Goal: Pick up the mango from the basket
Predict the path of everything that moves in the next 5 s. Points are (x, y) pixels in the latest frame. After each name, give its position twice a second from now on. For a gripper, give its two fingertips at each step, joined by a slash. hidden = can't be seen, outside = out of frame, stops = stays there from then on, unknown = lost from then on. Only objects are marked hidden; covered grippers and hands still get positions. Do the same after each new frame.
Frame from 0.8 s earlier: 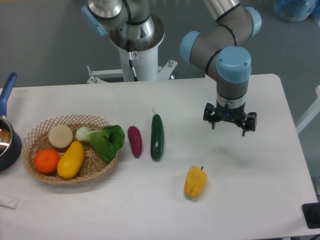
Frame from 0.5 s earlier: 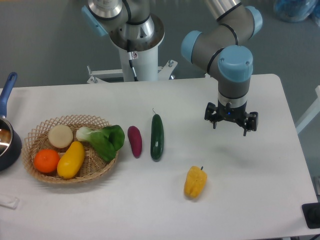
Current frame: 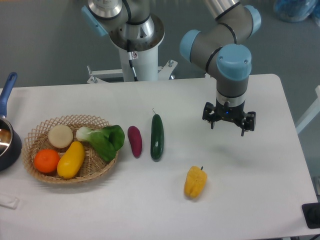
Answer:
yellow mango: (71, 160) (71, 160) (71, 160) (71, 160) (71, 160) (71, 160) (71, 160) (71, 160) (73, 161) (72, 160) (136, 153)
gripper: (243, 135)/(215, 128) (243, 131)/(214, 128) (238, 135)/(208, 132) (222, 147)/(191, 142) (134, 162)/(106, 151) (93, 167)/(70, 153) (92, 166)/(70, 153) (84, 164)/(61, 152) (84, 167)/(64, 156) (73, 161)/(73, 161) (108, 160)/(107, 160)

